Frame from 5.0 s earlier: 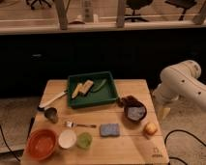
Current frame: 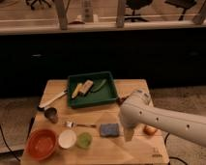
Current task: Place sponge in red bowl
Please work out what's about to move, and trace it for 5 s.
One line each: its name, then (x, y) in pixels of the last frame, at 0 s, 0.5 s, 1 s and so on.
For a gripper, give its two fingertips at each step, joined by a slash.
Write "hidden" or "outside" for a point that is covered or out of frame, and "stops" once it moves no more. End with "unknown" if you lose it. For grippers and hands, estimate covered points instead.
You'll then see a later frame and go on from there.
robot's right gripper: (127, 142)/(119, 118) (125, 143)/(117, 120) (122, 145)/(115, 122) (121, 146)/(113, 123) (119, 146)/(113, 123) (118, 146)/(111, 123) stops

